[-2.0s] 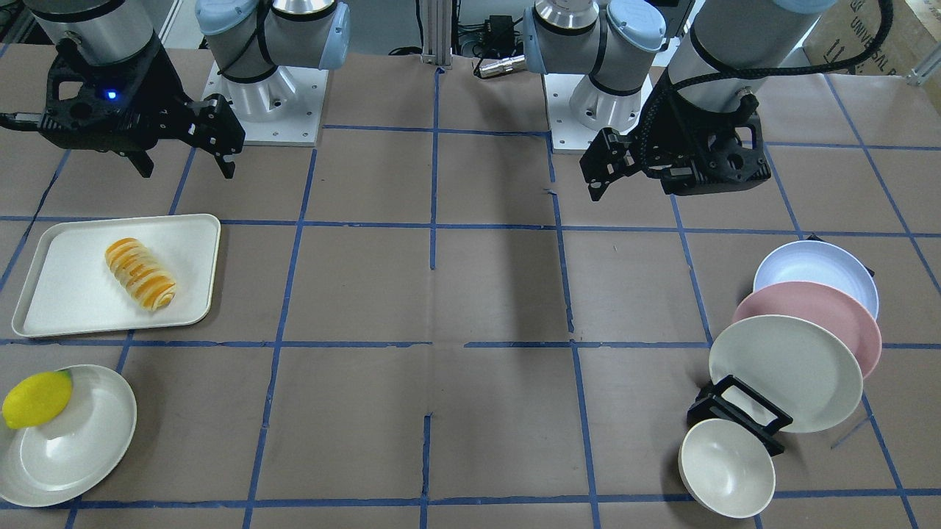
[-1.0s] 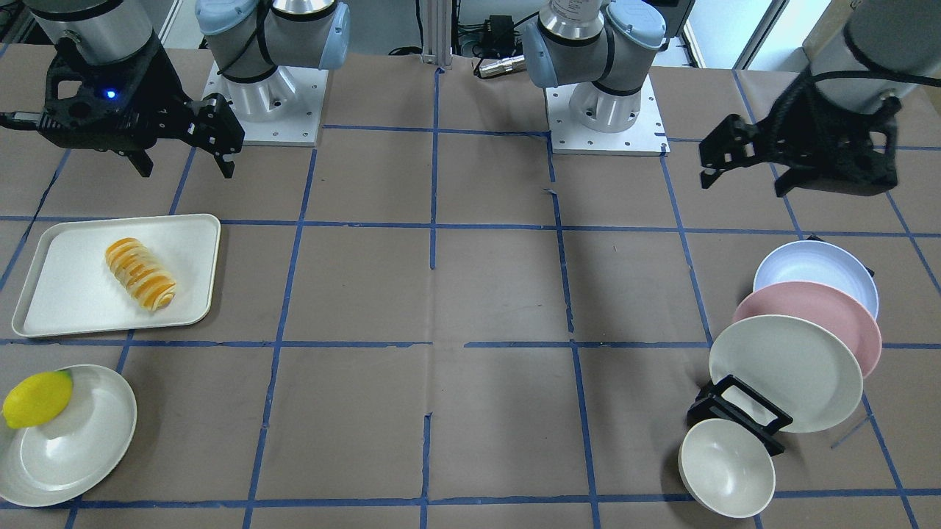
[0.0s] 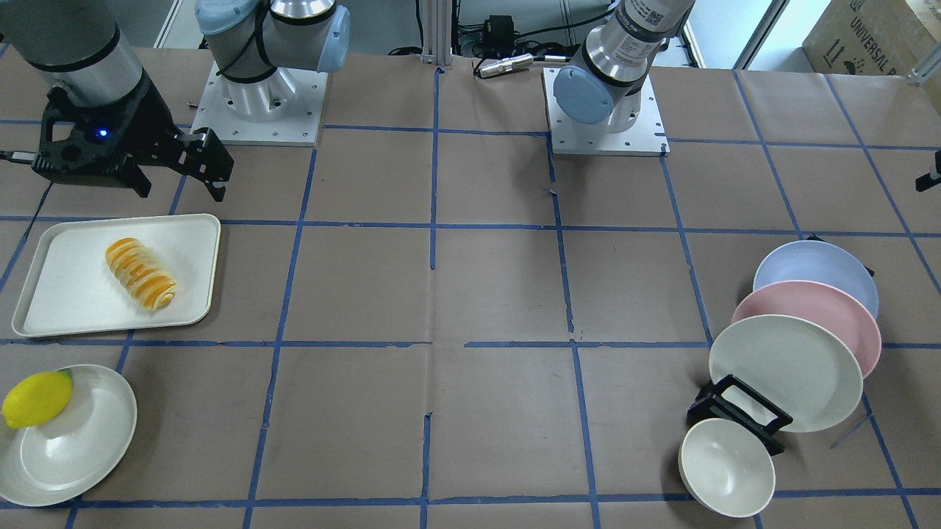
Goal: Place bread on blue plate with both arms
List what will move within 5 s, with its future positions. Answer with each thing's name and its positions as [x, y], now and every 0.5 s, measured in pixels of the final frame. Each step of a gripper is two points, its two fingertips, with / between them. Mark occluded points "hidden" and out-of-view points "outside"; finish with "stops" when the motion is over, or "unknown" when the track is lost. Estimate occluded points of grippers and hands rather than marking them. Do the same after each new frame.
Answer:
striped bread roll: [140, 273] [140, 273] [140, 273] [140, 273] [140, 273] [140, 273] [132, 274] [118, 276] [104, 277] [97, 264] [115, 255]
blue plate: [816, 291] [816, 291] [816, 291] [817, 291] [820, 292] [822, 292] [832, 264] [846, 214] [860, 164] [732, 201] [581, 260]
robot's left gripper: outside/[920, 187] outside/[916, 277] [919, 352]/[882, 325] [897, 360]/[863, 335] [886, 354]/[855, 330] [877, 346]/[860, 333] [888, 333]/[886, 332] [927, 270]/[925, 268] [935, 188]/[932, 186] [778, 238]/[776, 237] [623, 293]/[621, 293]
robot's right gripper: [219, 199]/[148, 195] [206, 241]/[146, 255] [202, 247]/[148, 271] [177, 254]/[126, 281] [169, 262]/[121, 291] [169, 261]/[122, 290] [167, 261]/[123, 288] [154, 272]/[140, 281] [108, 271]/[96, 276] [61, 261]/[52, 263] [127, 239]/[118, 240]

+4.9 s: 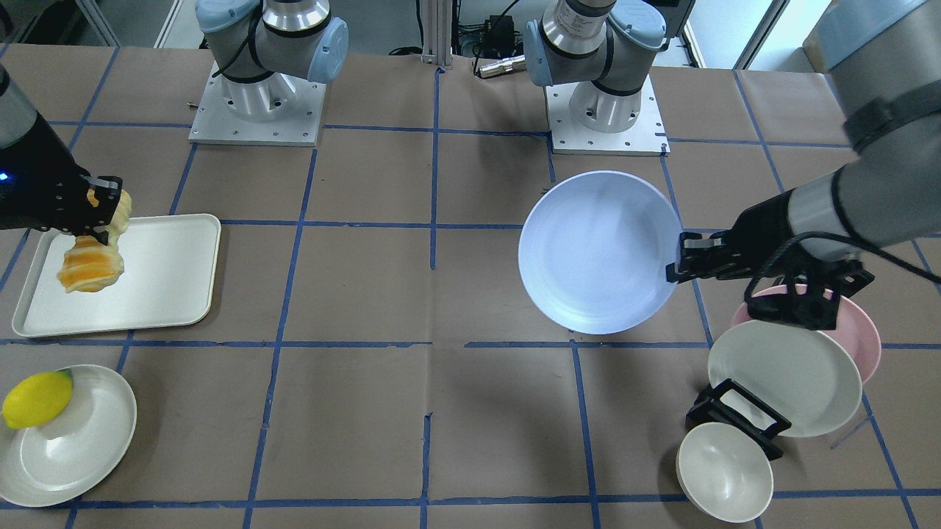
striped bread roll: [94, 250] [166, 267] [238, 284] [306, 302] [348, 331] [391, 360] [398, 355] [398, 345] [392, 341] stops
blue plate: [600, 251] [534, 281] [467, 310] [410, 335] stops
robot's left gripper: [662, 280]/[659, 279] [533, 317]/[531, 317] [462, 327]/[459, 328] [502, 331]/[460, 335] [625, 325]/[568, 323] [756, 263]/[688, 261] [792, 183]/[717, 179] [755, 189]/[686, 186] stops
robot's right gripper: [106, 243]/[97, 244] [183, 241]/[176, 241] [261, 257]/[254, 258] [309, 285]/[303, 286] [368, 323]/[362, 324] [403, 348]/[397, 349] [402, 334]/[397, 335] [410, 326]/[390, 329] [424, 322]/[372, 330] [399, 335]/[338, 343] [307, 350]/[234, 359]

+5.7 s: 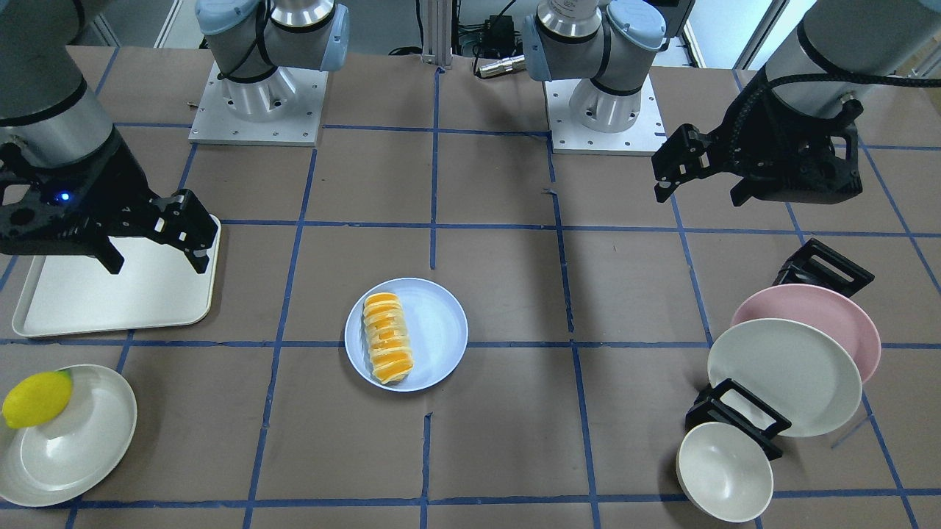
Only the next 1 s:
robot's right gripper: [201, 266]/[122, 266] [241, 209]/[167, 209] [249, 192]/[176, 191]

